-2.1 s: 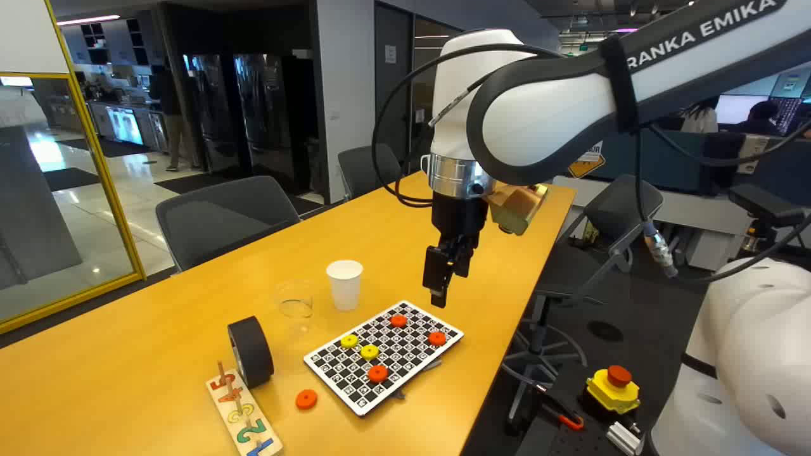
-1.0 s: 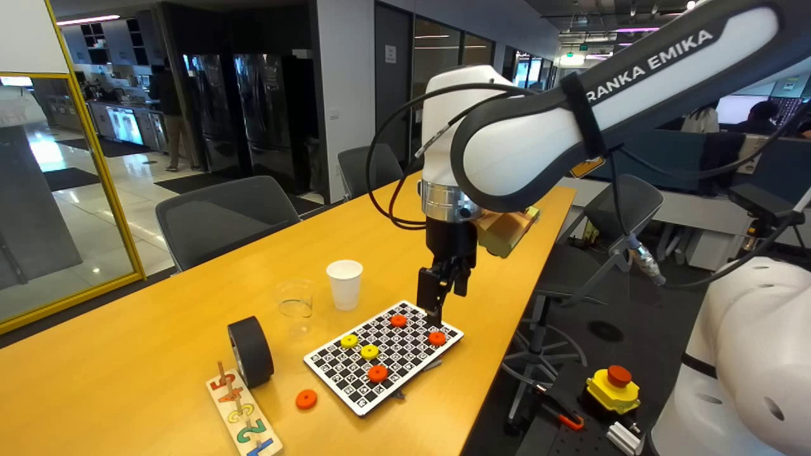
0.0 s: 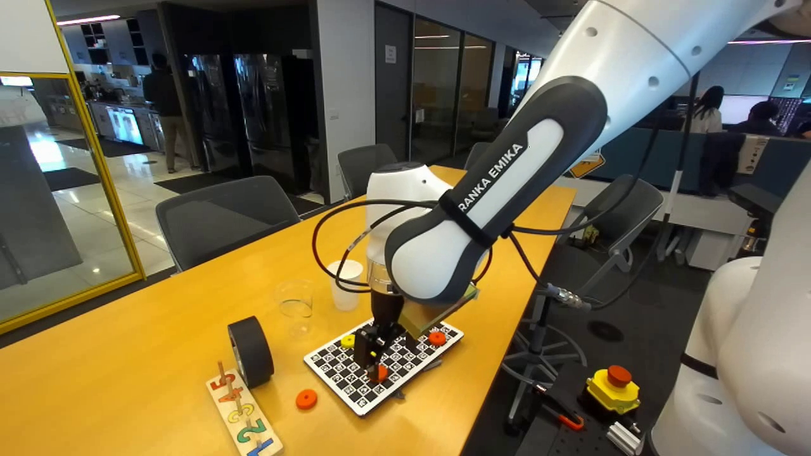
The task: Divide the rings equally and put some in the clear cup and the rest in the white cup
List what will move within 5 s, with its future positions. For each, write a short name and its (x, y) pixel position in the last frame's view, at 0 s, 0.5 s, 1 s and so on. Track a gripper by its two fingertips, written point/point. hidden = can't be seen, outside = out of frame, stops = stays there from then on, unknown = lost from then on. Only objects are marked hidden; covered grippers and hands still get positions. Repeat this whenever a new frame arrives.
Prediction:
orange ring: (378, 374) (378, 374) (378, 374) (378, 374) (378, 374) (381, 374) (373, 339) (363, 296) (351, 273) (341, 267) (339, 264)
gripper: (409, 349)/(375, 376) (397, 359)/(361, 384) (396, 356)/(360, 379) (395, 355)/(360, 377) (395, 356)/(359, 378) (387, 365)/(367, 378) (396, 360)/(380, 371) (372, 294)/(356, 302) (359, 263)/(345, 269) (345, 265)/(332, 271) (346, 259)/(333, 264)

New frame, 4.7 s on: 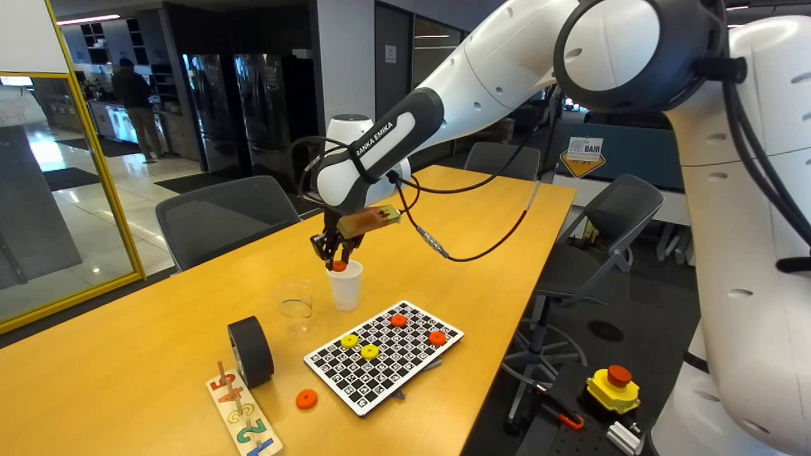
gripper: (344, 263)/(331, 268) (347, 260)/(334, 265) (352, 261)/(336, 268) (360, 251)/(331, 263) (375, 271)/(346, 287) (383, 313)/(357, 335) (388, 331)/(363, 355) (386, 342)/(362, 368) (384, 348)/(360, 374) (382, 342)/(357, 367) (377, 344)/(359, 361)

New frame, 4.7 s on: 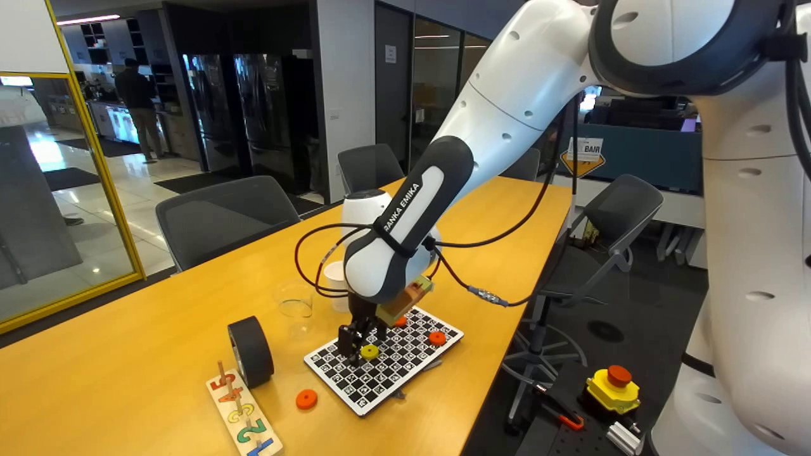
yellow ring: (369, 352) (367, 342) (365, 332) (344, 312) (316, 298) (302, 291) (297, 297) (295, 306) (295, 317) (295, 327) hidden
gripper: (380, 340)/(356, 365) (375, 344)/(362, 357) (376, 337)/(365, 348) (346, 305)/(335, 315) (320, 293)/(308, 304) (303, 286)/(292, 297) (298, 279)/(287, 289) (309, 274)/(287, 294) (332, 275)/(307, 297) (342, 322)/(322, 354) (334, 388)/(333, 440)

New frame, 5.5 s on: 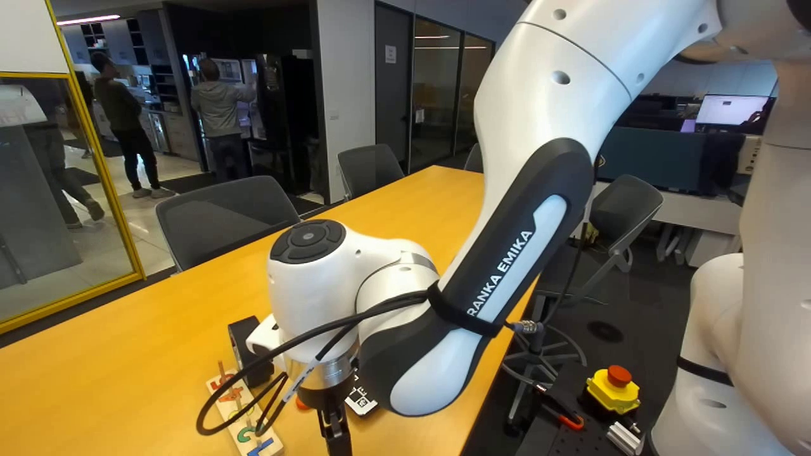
orange ring: (305, 399) (305, 399) (305, 399) (305, 399) (305, 399) (305, 399) (305, 396) (314, 372) (338, 303) (350, 272) (341, 269)
gripper: (323, 401)/outside (317, 394)/(335, 443) (306, 384)/(323, 426) (303, 381)/(320, 418) (302, 379)/(317, 414) (302, 381)/(316, 412) (304, 391)/(311, 406) (310, 368)/(318, 381) (339, 297)/(347, 307) (350, 268)/(357, 277) (339, 265)/(344, 274)

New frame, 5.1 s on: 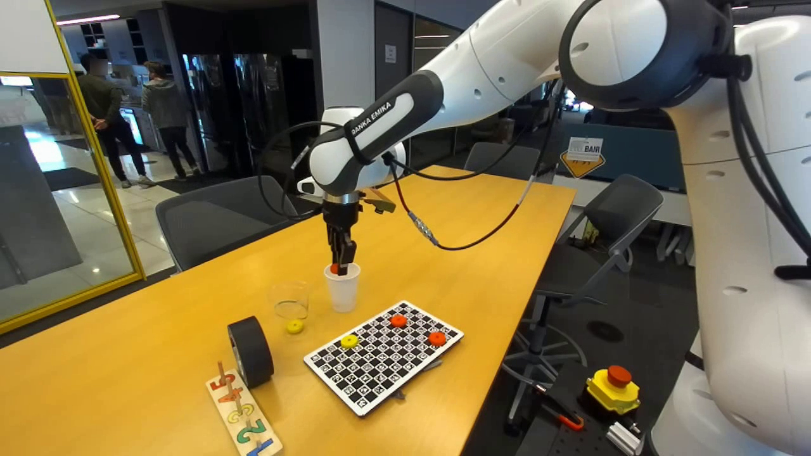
gripper: (338, 265)/(343, 274) (338, 265)/(343, 273) (338, 256)/(347, 271) (346, 250)/(356, 268) (360, 265)/(365, 285) (366, 299)/(359, 324) (365, 315)/(348, 342) (363, 328)/(340, 353) (362, 329)/(338, 352) (358, 330)/(337, 349) (353, 333)/(342, 342)

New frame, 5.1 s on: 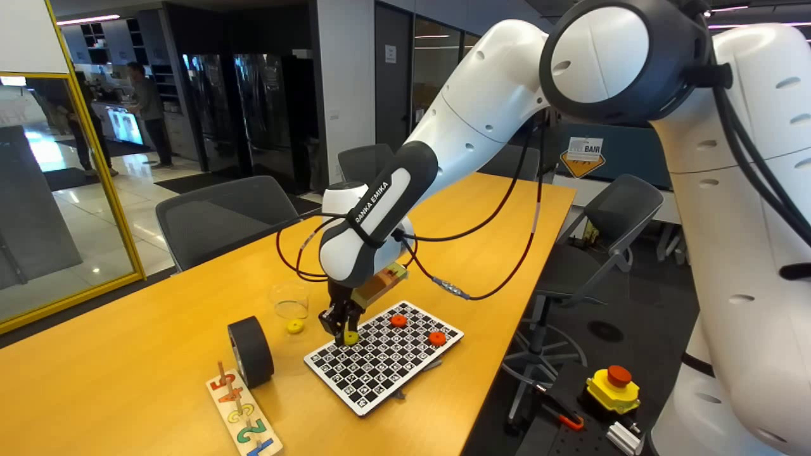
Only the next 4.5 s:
yellow ring: (350, 338) (332, 311) (316, 295) (303, 288) (298, 310) (296, 325) stops
gripper: (352, 332)/(341, 342) (336, 308)/(325, 317) (317, 287)/(305, 296) (307, 284)/(295, 292) (300, 282)/(288, 291) (309, 273)/(282, 292) (340, 271)/(313, 290) (388, 285)/(364, 306) (407, 301)/(384, 321) (412, 314)/(389, 333)

